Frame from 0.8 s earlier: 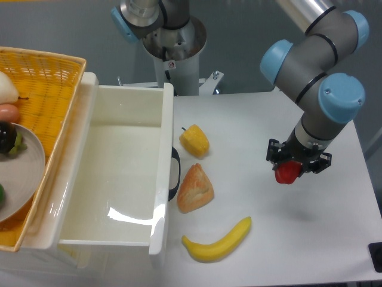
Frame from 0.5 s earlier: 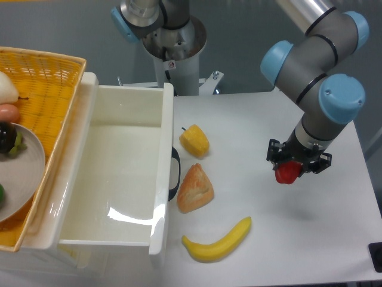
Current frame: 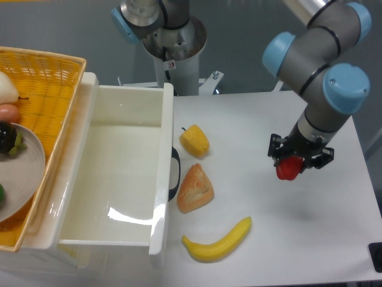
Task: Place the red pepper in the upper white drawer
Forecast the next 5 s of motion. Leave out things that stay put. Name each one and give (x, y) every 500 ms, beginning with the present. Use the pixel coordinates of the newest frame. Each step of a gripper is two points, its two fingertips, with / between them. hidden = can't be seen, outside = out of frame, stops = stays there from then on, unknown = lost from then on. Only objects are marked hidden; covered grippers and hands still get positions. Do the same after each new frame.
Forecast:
red bell pepper: (289, 167) (271, 143) (228, 133) (178, 127) (145, 131) (124, 143) (117, 155) (115, 167) (114, 170) (115, 171) (117, 174)
gripper: (292, 170)/(285, 168) (272, 142)/(264, 140) (231, 137)/(223, 134) (179, 132)/(171, 128) (147, 137)/(140, 132) (125, 151)/(118, 144) (117, 165)/(112, 159) (118, 172)/(113, 165) (119, 174)/(115, 167) (121, 175)/(115, 167) (123, 181)/(109, 159)

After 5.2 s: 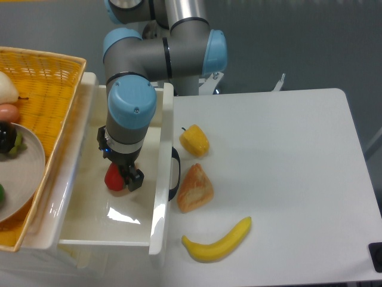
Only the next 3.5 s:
gripper: (125, 185)/(107, 157) (132, 181)/(112, 152) (143, 174)/(118, 145) (148, 172)/(118, 143) (180, 171)/(141, 145) (239, 165)/(196, 144) (284, 166)/(242, 153) (301, 166)/(263, 154)

